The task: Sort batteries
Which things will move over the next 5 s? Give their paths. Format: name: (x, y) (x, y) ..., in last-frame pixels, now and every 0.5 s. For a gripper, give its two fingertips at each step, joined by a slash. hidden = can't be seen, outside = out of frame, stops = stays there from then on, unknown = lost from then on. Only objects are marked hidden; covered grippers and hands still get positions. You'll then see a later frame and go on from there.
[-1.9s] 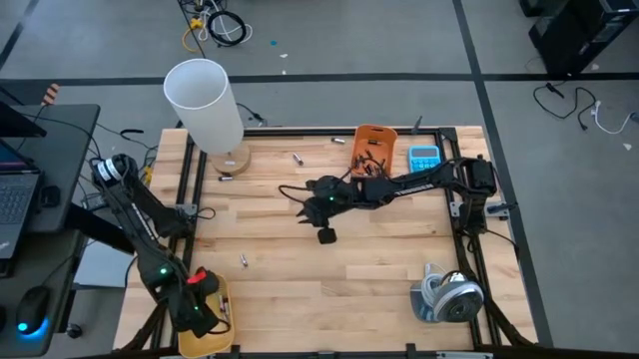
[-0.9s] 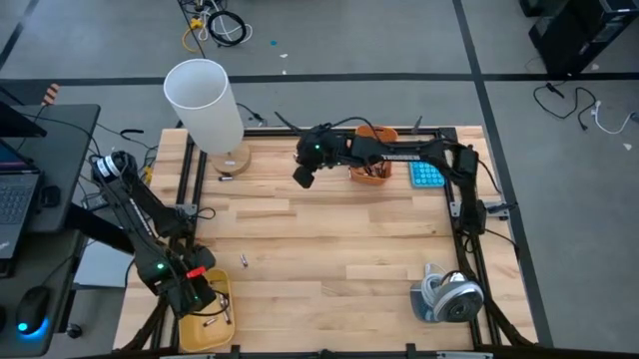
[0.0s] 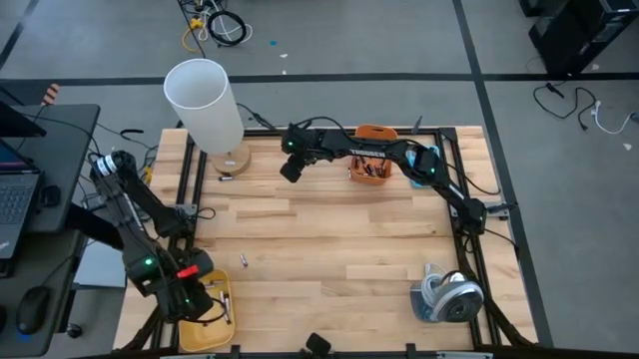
robot's left gripper: (198, 285)/(202, 292) (199, 280)/(202, 286) (197, 274)/(201, 280) (199, 274)/(202, 280) (199, 270)/(203, 276) (202, 268)/(205, 274) (209, 266)/(212, 271) (211, 270)/(214, 276) (213, 271)/(216, 276) (214, 274)/(217, 279) (208, 270)/(211, 276)
robot's right gripper: (291, 162)/(296, 156) (290, 166)/(295, 161) (284, 151)/(288, 146) (289, 151)/(295, 146) (288, 155)/(293, 150) (296, 164)/(301, 159) (321, 182)/(322, 175) (341, 180)/(340, 173) (317, 204)/(315, 198) (262, 253)/(258, 246) (249, 264)/(244, 254)

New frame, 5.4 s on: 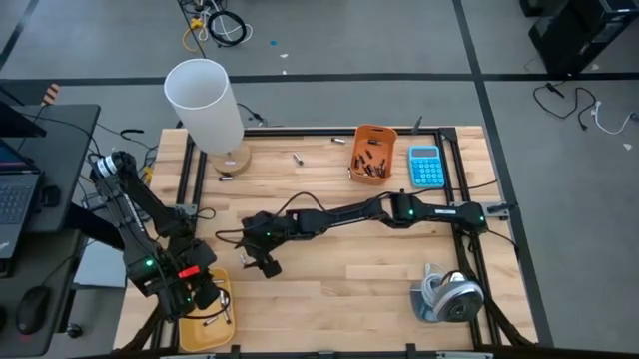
robot's left gripper: (209, 271)/(212, 277) (209, 271)/(212, 276) (210, 270)/(214, 275) (211, 270)/(214, 275) (211, 269)/(215, 275) (211, 269)/(215, 275) (211, 269)/(215, 275) (212, 265)/(217, 270) (206, 252)/(211, 257) stops
robot's right gripper: (243, 269)/(235, 251) (244, 268)/(237, 248) (244, 271)/(237, 251) (243, 273)/(236, 254) (244, 271)/(239, 254) (244, 267)/(240, 256) (243, 264)/(240, 253) (240, 262)/(237, 250) (236, 263)/(232, 252) (230, 276)/(224, 264) (226, 284)/(219, 271)

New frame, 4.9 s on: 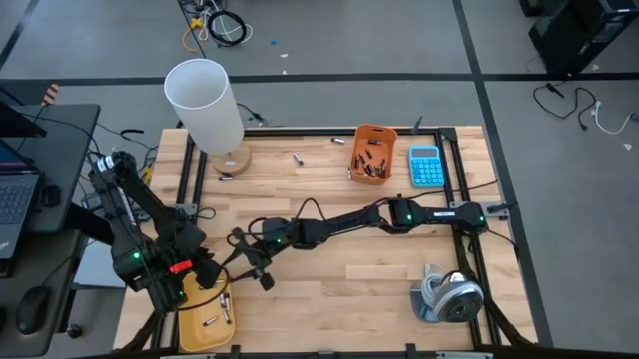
silver and black battery: hidden hidden (225, 291) (223, 277) (222, 272) (221, 270) (220, 270) (220, 270) (217, 271) (214, 271) hidden
robot's left gripper: (208, 251)/(213, 255) (210, 256)/(216, 260) (211, 305)/(213, 312) (221, 297)/(224, 302) (218, 278)/(222, 282) (218, 266)/(222, 270) (219, 264)/(223, 269) (221, 263)/(224, 267) (221, 264)/(222, 265) (200, 282)/(201, 283) (197, 306)/(199, 309)
robot's right gripper: (227, 282)/(220, 270) (226, 289)/(218, 276) (232, 313)/(223, 300) (219, 284)/(217, 269) (219, 284)/(217, 269) (217, 279)/(216, 264) (215, 276)/(214, 261) (215, 277)/(214, 262) (215, 277)/(214, 261) (219, 270)/(219, 254) (220, 270)/(220, 255)

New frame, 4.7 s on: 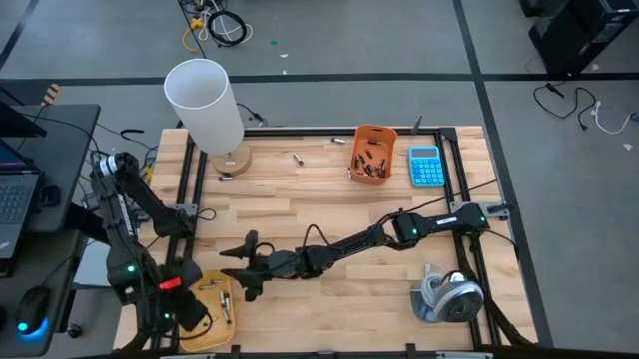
robot's left gripper: (191, 304)/(193, 306) (197, 305)/(200, 308) (197, 304)/(200, 307) (206, 291)/(208, 295) (204, 285)/(207, 289) (215, 267)/(218, 270) (218, 257)/(221, 261) (236, 227)/(238, 231) (236, 229)/(238, 233) (238, 252)/(240, 257) (238, 254)/(238, 258)
robot's right gripper: (220, 270)/(220, 255) (220, 270)/(220, 255) (225, 247)/(227, 234) (242, 202)/(246, 194) (256, 168)/(260, 162) (272, 152)/(279, 149) (280, 124)/(287, 121) (262, 117)/(271, 111) (228, 239)/(227, 228) (242, 248)/(241, 245) (274, 184)/(274, 184)

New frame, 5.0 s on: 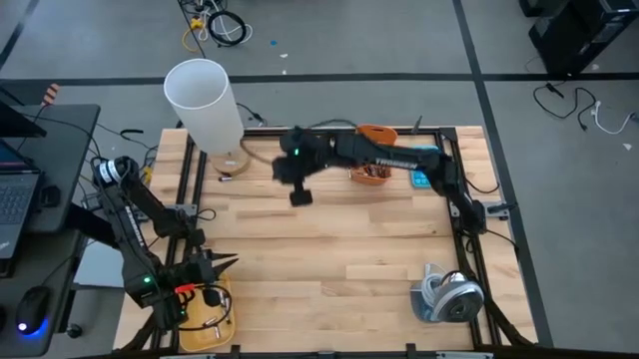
orange bin: (372, 155) (372, 155) (372, 155) (372, 155) (375, 155) (377, 155) (380, 156) (383, 156) stops
silver and black battery: (349, 174) (349, 174) (349, 174) (349, 174) hidden hidden hidden hidden (360, 175) stops
robot's left gripper: (238, 254)/(238, 258) (235, 243)/(236, 246) (234, 238)/(235, 241) stops
robot's right gripper: (274, 184)/(274, 184) (294, 149)/(294, 149) (296, 154)/(299, 151) (317, 163)/(323, 155) (322, 167)/(323, 157) (346, 168)/(348, 159) (351, 169)/(354, 160) (345, 170)/(353, 160) (348, 179)/(356, 169) (349, 182)/(355, 172) (325, 172)/(327, 164)

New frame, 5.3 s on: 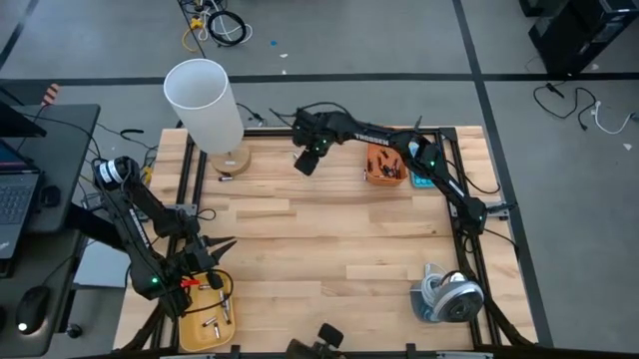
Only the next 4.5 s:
robot's left gripper: (235, 237)/(237, 240) (238, 232)/(239, 235) (245, 217)/(246, 218) (275, 230)/(275, 230) (245, 199)/(245, 199) (230, 194)/(230, 194) (229, 189)/(229, 189) (224, 182)/(224, 182) (217, 187)/(217, 187) (221, 192)/(221, 192)
robot's right gripper: (307, 163)/(310, 158) (297, 157)/(301, 152) (295, 151)/(296, 149) (314, 139)/(314, 138) (323, 151)/(323, 151) (335, 152)/(335, 152) (349, 153)/(349, 153) stops

